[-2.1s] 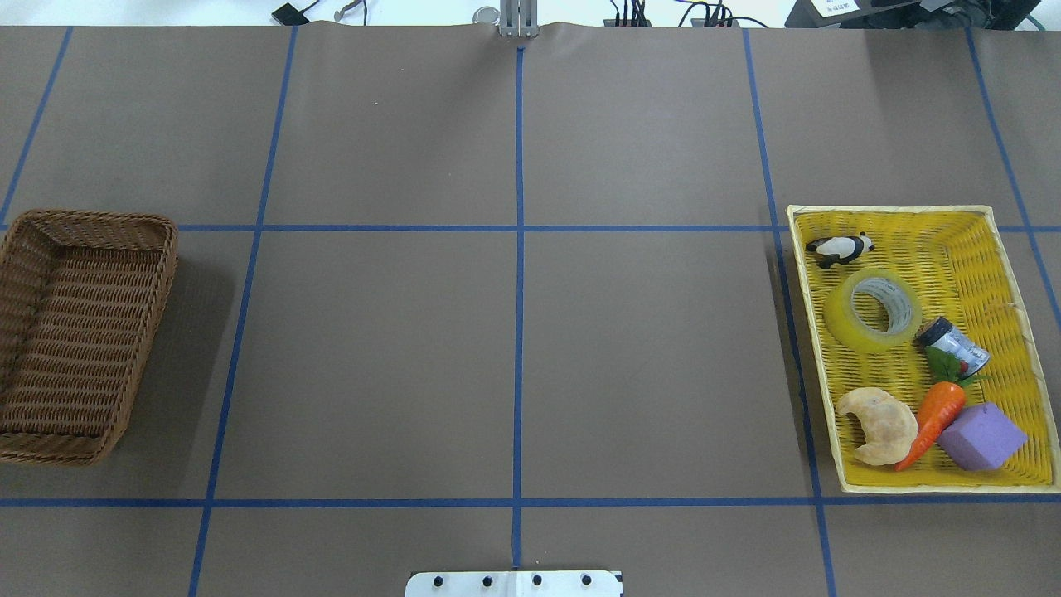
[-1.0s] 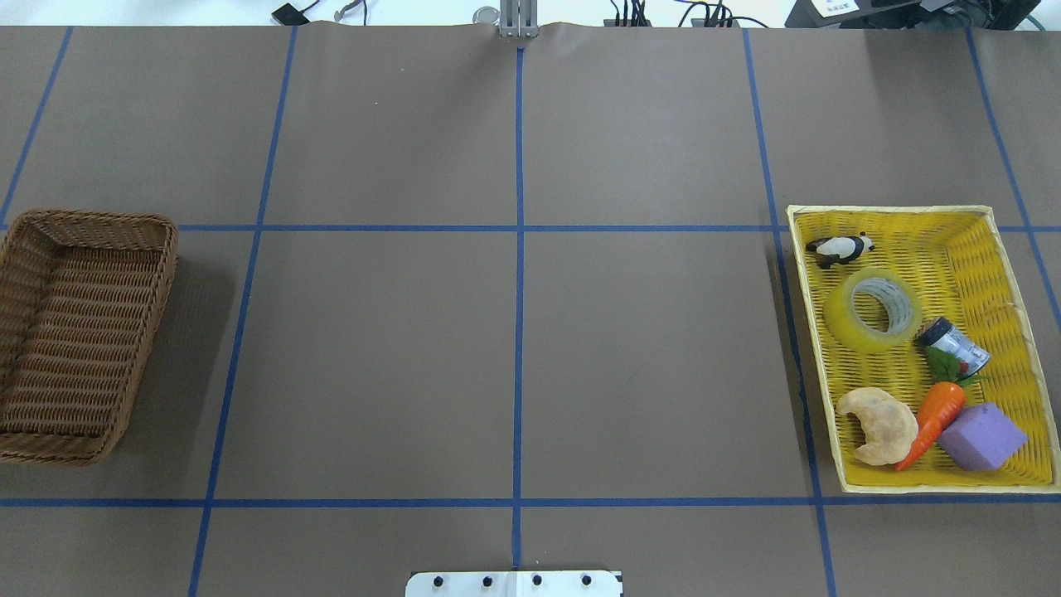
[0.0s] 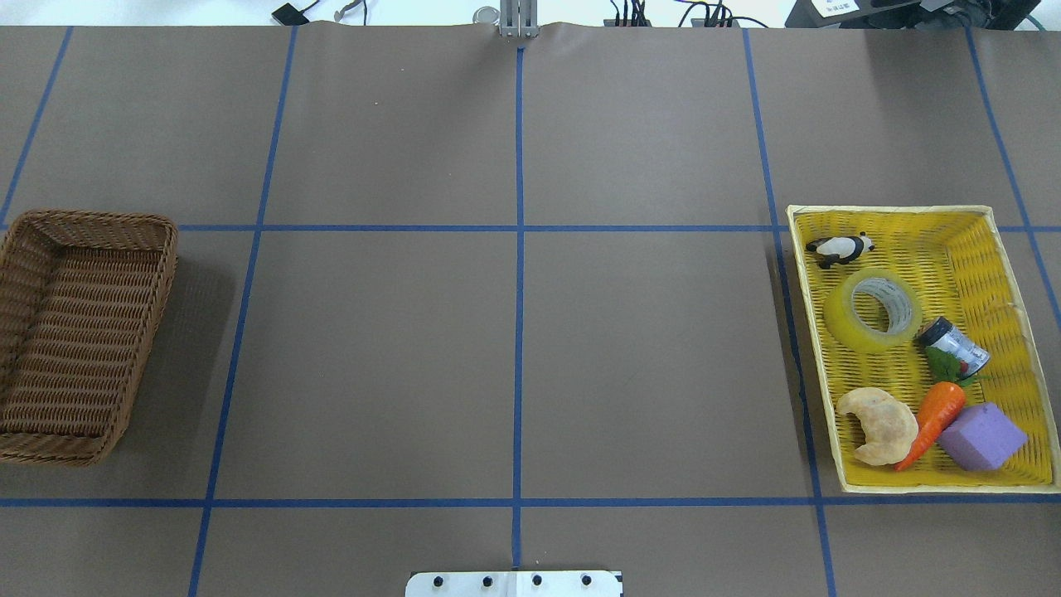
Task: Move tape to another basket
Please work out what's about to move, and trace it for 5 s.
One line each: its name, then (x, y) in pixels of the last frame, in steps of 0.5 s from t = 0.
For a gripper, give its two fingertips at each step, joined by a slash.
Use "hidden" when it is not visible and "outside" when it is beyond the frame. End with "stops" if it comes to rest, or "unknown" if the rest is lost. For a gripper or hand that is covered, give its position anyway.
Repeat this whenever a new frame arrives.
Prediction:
yellow tape roll: (874, 310) (874, 310) (874, 310) (874, 310) (874, 310) (876, 318) (890, 305) (867, 240) (789, 177) (637, 163) (507, 160)
robot's right gripper: outside (989, 228)/(1024, 197) (931, 272)/(967, 245) (900, 298)/(938, 272) (879, 322)/(915, 295) (883, 319)/(896, 308) (891, 302)/(900, 295) (897, 236)/(907, 230) (803, 171)/(814, 166) (649, 168)/(663, 166) (516, 155)/(531, 154)

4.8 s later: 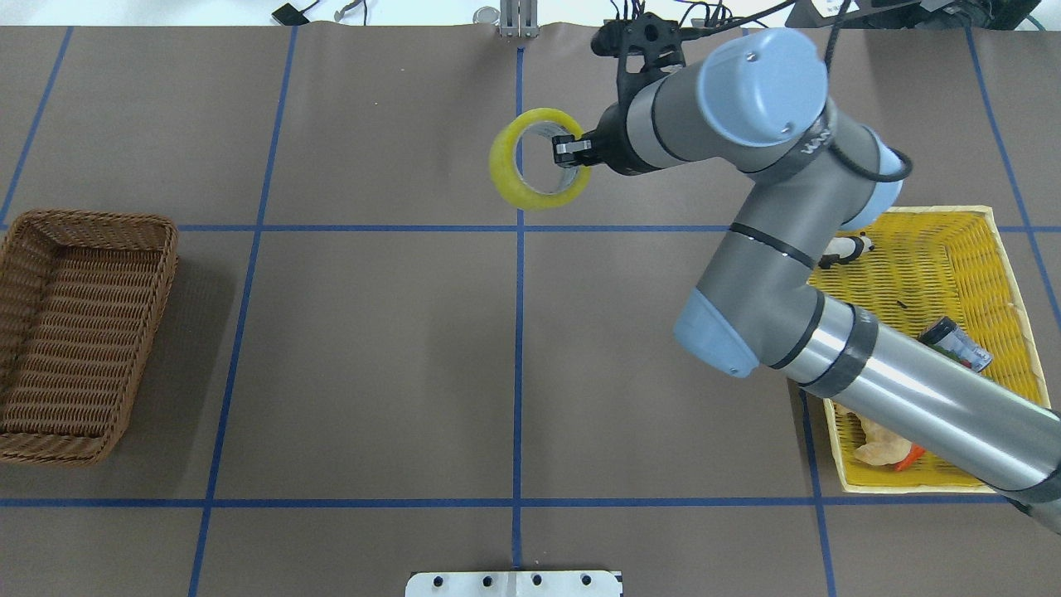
yellow tape roll: (540, 159) (439, 161) (365, 169) (342, 189) (328, 202) (327, 204) (328, 204) (327, 202) (327, 203) (328, 207) (330, 211)
robot's left gripper: outside outside (116, 90)/(144, 109) (170, 104)/(189, 122) (197, 114)/(218, 130) (175, 65)/(219, 77) (157, 93)/(210, 90) (249, 148)/(297, 146) (282, 187)/(316, 197) (296, 193)/(326, 204) (311, 197)/(330, 204)
robot's right gripper: (559, 162)/(574, 160) (445, 153)/(460, 153) (389, 166)/(406, 166) (371, 183)/(389, 183) (356, 201)/(374, 200) (358, 201)/(376, 200) (359, 201)/(377, 200) (357, 200)/(375, 199) (356, 197)/(374, 196) (356, 197)/(375, 196) (352, 200)/(388, 199)

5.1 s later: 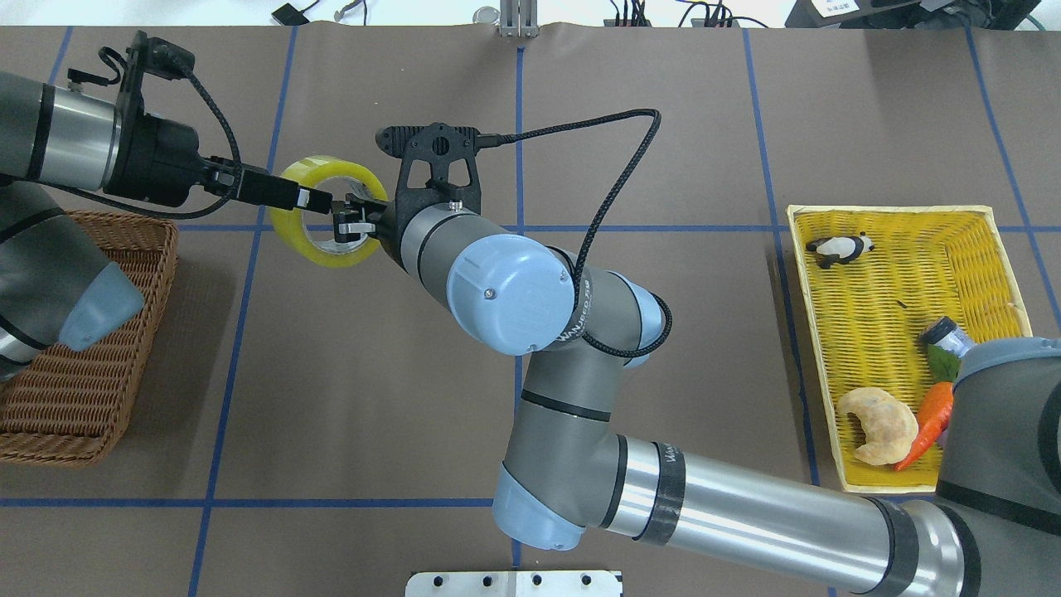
yellow tape roll: (330, 212) (325, 211) (303, 212) (228, 231) (153, 251) (105, 256) (76, 252) (52, 251) (48, 267) (55, 289) (52, 290)
robot's left gripper: (311, 197)/(329, 204) (309, 195)/(327, 202) (285, 198)/(303, 203) (196, 225)/(210, 228) (120, 260)/(131, 263) (75, 225)/(88, 220) (54, 240)/(61, 222) (34, 255)/(38, 233) (22, 264)/(30, 242) (16, 259)/(27, 231) outside
robot's right gripper: (347, 202)/(398, 200) (353, 210)/(430, 205) (418, 153)/(491, 152) (566, 81)/(629, 83) (696, 26)/(755, 25) (828, 3)/outside (976, 21)/(1034, 18) (1042, 40)/outside (1051, 51)/outside stops

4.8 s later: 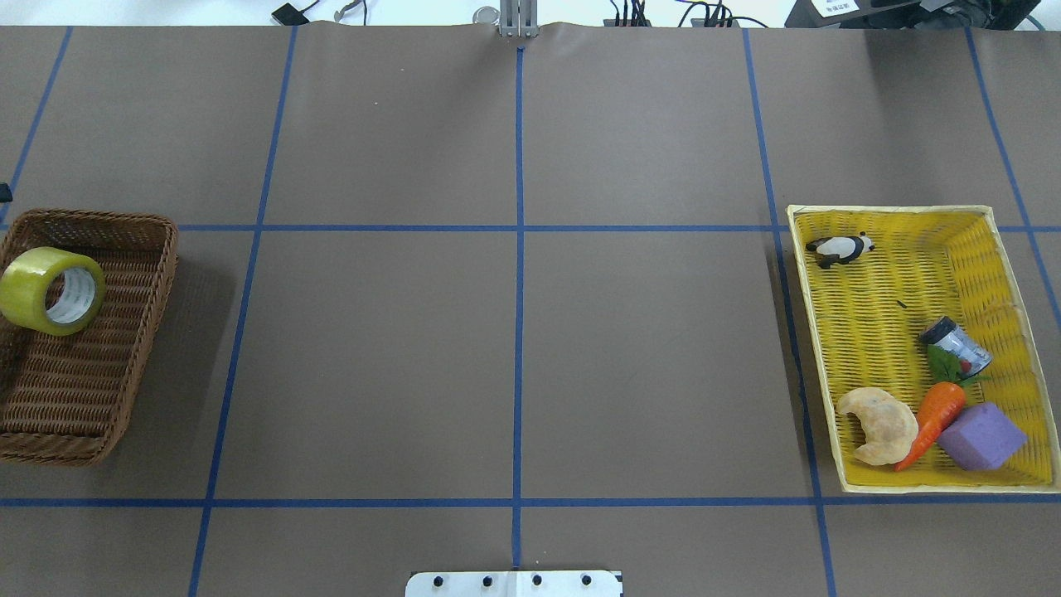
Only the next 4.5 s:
robot's left gripper: outside/(8, 189) outside outside outside outside outside outside outside stops
robot's right gripper: (1052, 51)/outside (1057, 61)/outside outside outside outside outside outside outside stops

